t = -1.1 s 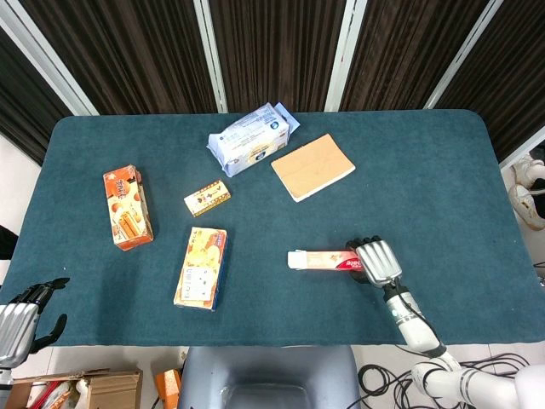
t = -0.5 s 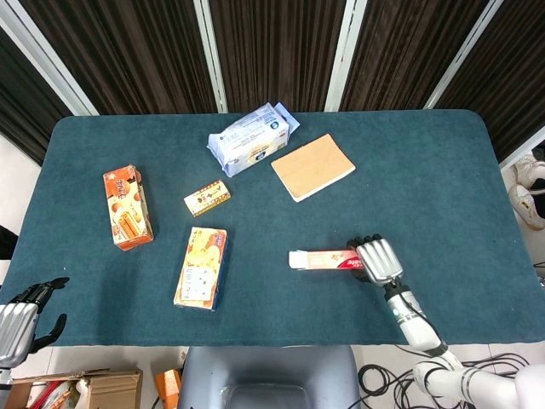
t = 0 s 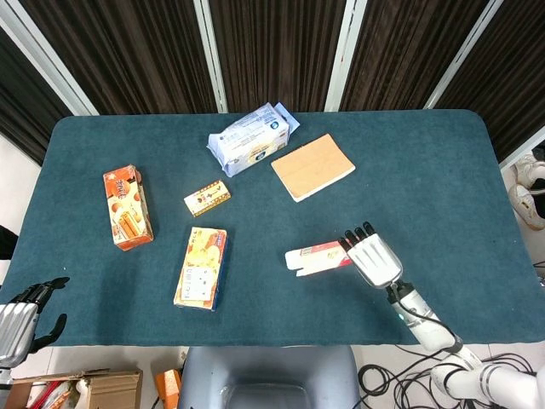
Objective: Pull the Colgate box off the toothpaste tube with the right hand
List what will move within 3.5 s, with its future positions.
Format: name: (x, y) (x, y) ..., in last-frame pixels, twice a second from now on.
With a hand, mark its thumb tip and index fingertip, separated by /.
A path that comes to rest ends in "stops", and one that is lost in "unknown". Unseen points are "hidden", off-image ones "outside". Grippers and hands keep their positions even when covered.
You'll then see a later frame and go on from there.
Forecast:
pink Colgate box: (329, 256) (337, 244) (363, 224) (348, 244) (328, 282) (330, 292) stops
right robot hand: (352, 262)/(341, 240) (345, 254)/(334, 247) (375, 235)/(364, 219) (373, 255)/(367, 229) (352, 290)/(342, 261) (363, 293)/(352, 253) (400, 292)/(401, 240) (431, 297)/(440, 245)

